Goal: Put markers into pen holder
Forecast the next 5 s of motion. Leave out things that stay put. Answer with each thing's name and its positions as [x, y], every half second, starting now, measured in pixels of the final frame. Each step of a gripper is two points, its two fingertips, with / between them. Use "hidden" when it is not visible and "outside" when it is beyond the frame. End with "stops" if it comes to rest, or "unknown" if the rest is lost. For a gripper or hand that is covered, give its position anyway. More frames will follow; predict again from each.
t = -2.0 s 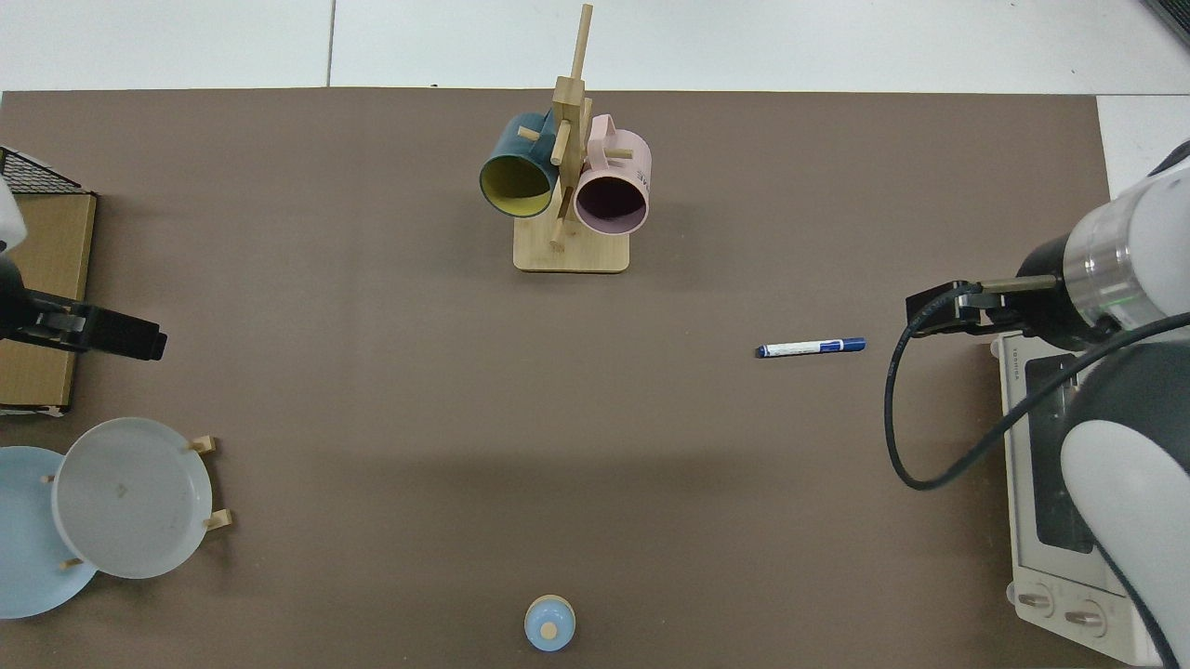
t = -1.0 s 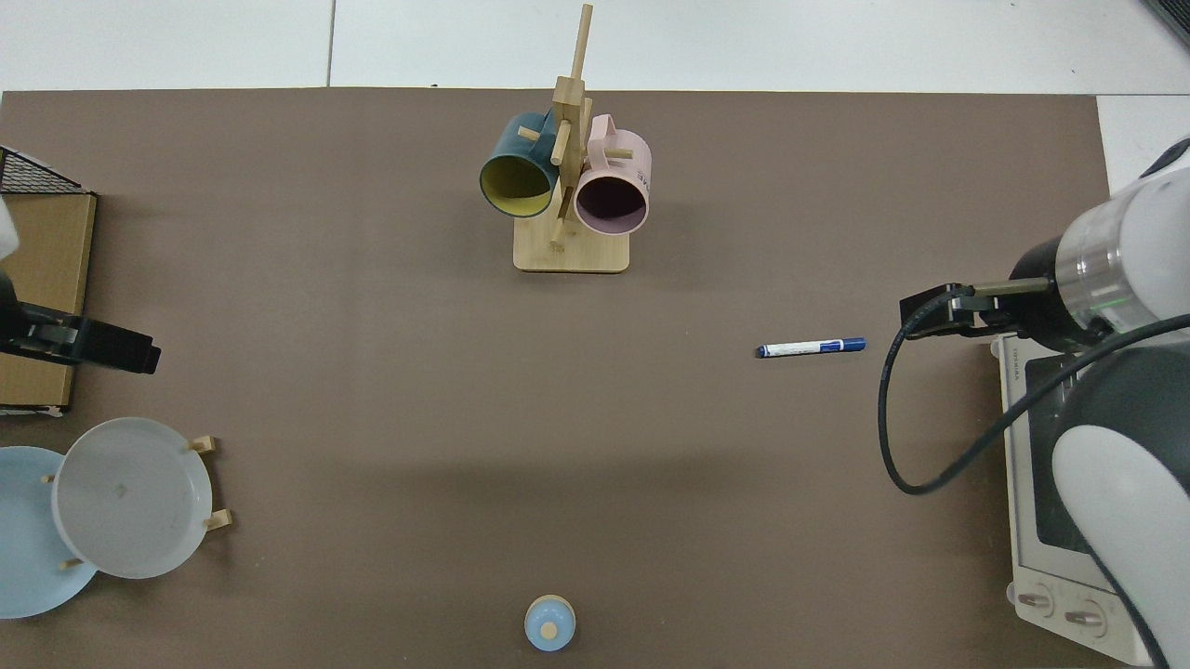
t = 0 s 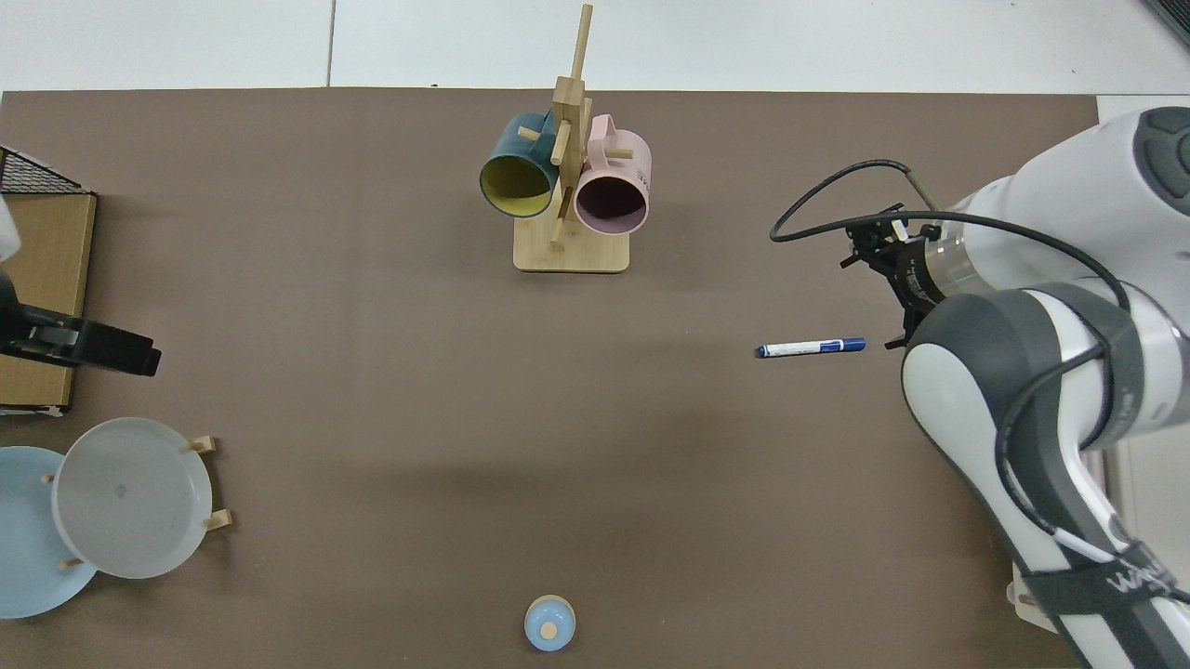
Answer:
white marker with blue cap: [811, 347] [811, 347] [811, 347] [811, 347] [811, 347] [810, 342] [808, 340] [806, 343] [829, 363] [761, 413] [615, 461]
robot's left gripper: [148, 363]/[45, 346] [148, 364]/[46, 347] [148, 367]/[46, 350] [151, 370]/[49, 352] [152, 374]/[50, 356] [155, 375]/[53, 357] [156, 376]/[54, 358] [155, 376]/[53, 358] [158, 377]/[56, 358] [184, 379]/[85, 356] [225, 388]/[146, 330]
robot's right gripper: [891, 339]/[850, 266] [861, 352]/[845, 282] [831, 360]/[818, 296] [822, 365]/[811, 304] [819, 360]/[811, 315] [829, 352]/[822, 320] [821, 343]/[819, 332] [813, 343]/[810, 333] [850, 365]/[845, 352] [802, 408]/[798, 392] [623, 471]/[620, 453]

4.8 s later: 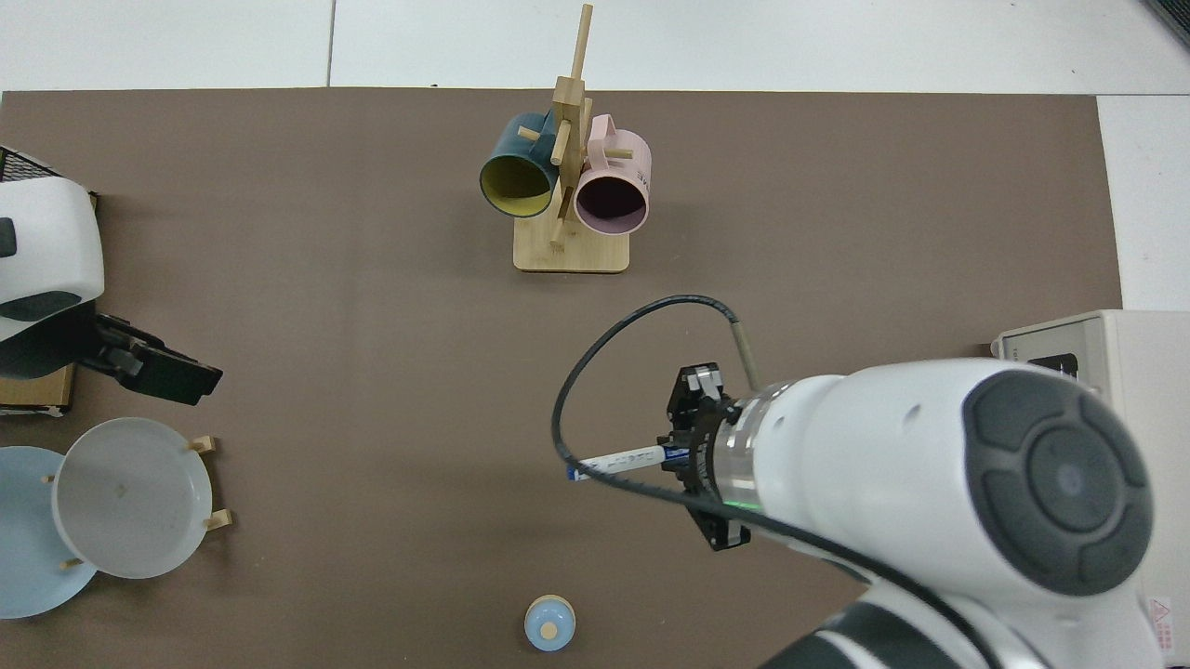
white marker with blue cap: [643, 457] [575, 468] [545, 460] [510, 431] [494, 415] [494, 413] [493, 410] [489, 405] [470, 385] [433, 355] [336, 330]
robot's left gripper: [208, 380]/[118, 337] [310, 407]/[256, 327] [396, 409]/[375, 310] [450, 442]/[441, 342] [495, 463]/[479, 381] [512, 457]/[495, 381] [517, 441]/[505, 385] [513, 417]/[510, 398] [508, 413]/[505, 394] [422, 370]/[417, 353] [331, 347]/[323, 330]
robot's right gripper: [682, 457]/[679, 439] [593, 475]/[591, 457] [588, 461]/[586, 444] [541, 433]/[540, 416] [543, 416]/[542, 399] [546, 412]/[545, 395] [543, 414]/[542, 398] [542, 414]/[541, 397] [539, 411]/[538, 389] [640, 408]/[608, 319] [802, 361]/[732, 298]

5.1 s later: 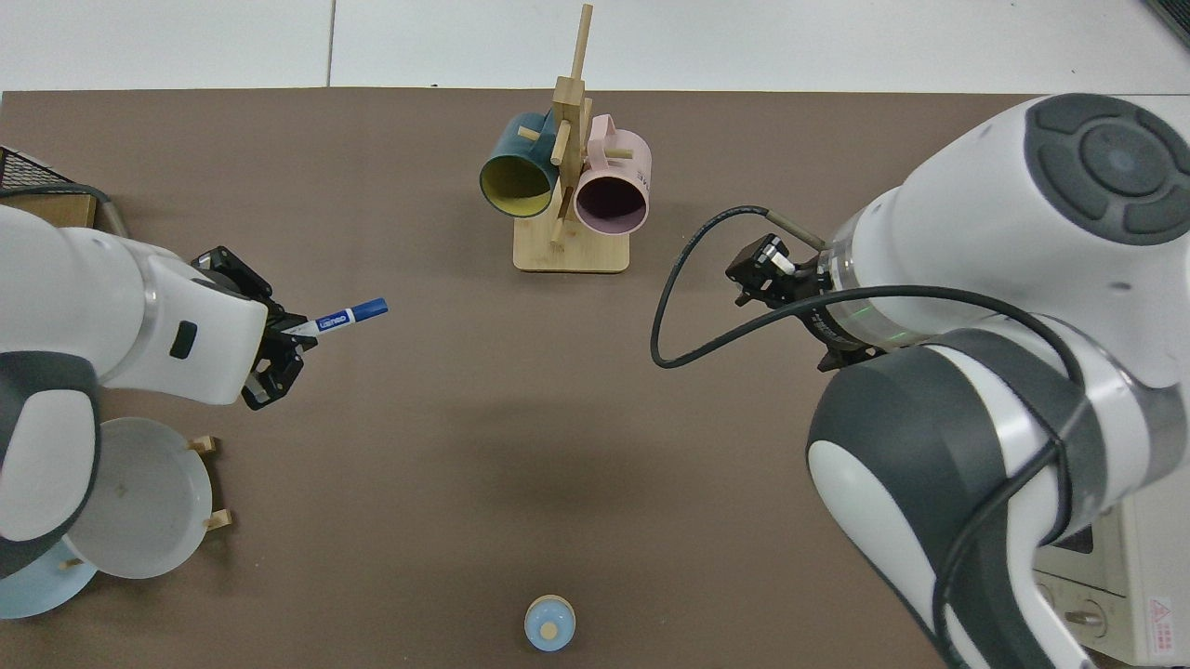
white marker with blue cap: [318, 325] [156, 302] [18, 290] hidden hidden hidden hidden hidden hidden hidden hidden
robot's left gripper: [306, 343]/[298, 326] [144, 324]/[132, 307] outside outside outside stops
robot's right gripper: [822, 359]/[747, 300] [902, 382]/[801, 349] [958, 385]/[851, 374] [1022, 374]/[917, 367] [992, 371]/[886, 370] [1011, 363]/[903, 362] [1018, 361]/[910, 360] [1025, 357]/[917, 354] stops

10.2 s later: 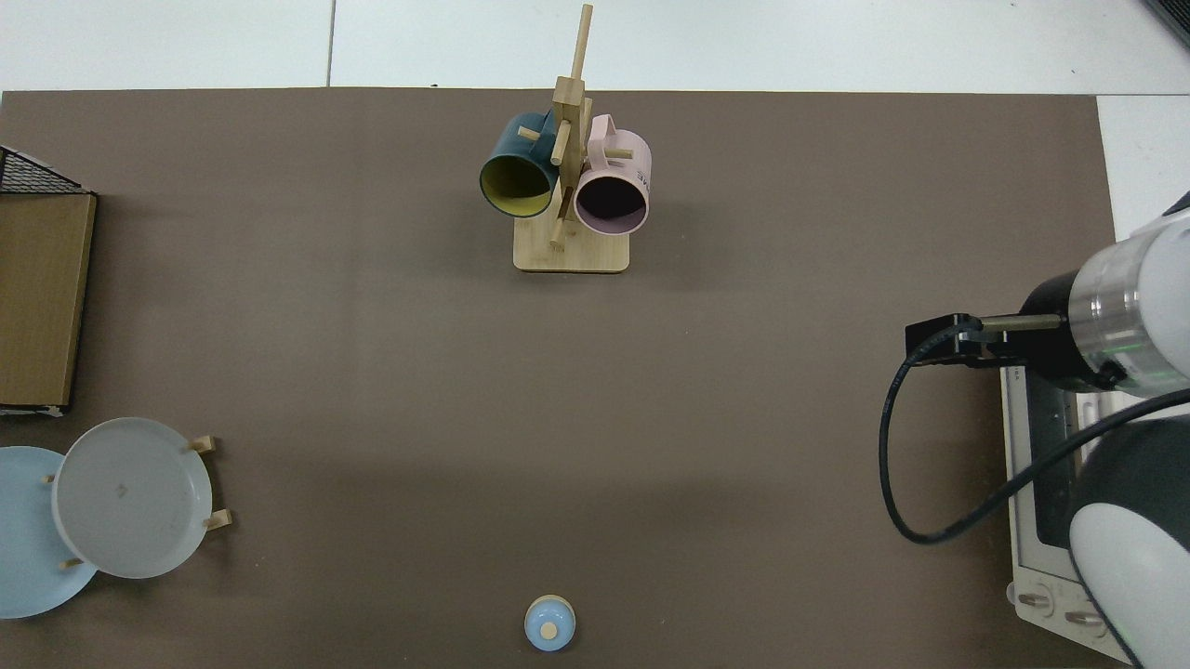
robot's left gripper: outside [103, 357]/[3, 322] [119, 372]/[16, 346] [87, 373]/outside [86, 349]/outside [85, 340]/outside [83, 341]/outside [83, 344]/outside [84, 360]/outside [95, 358]/outside [95, 358]/outside

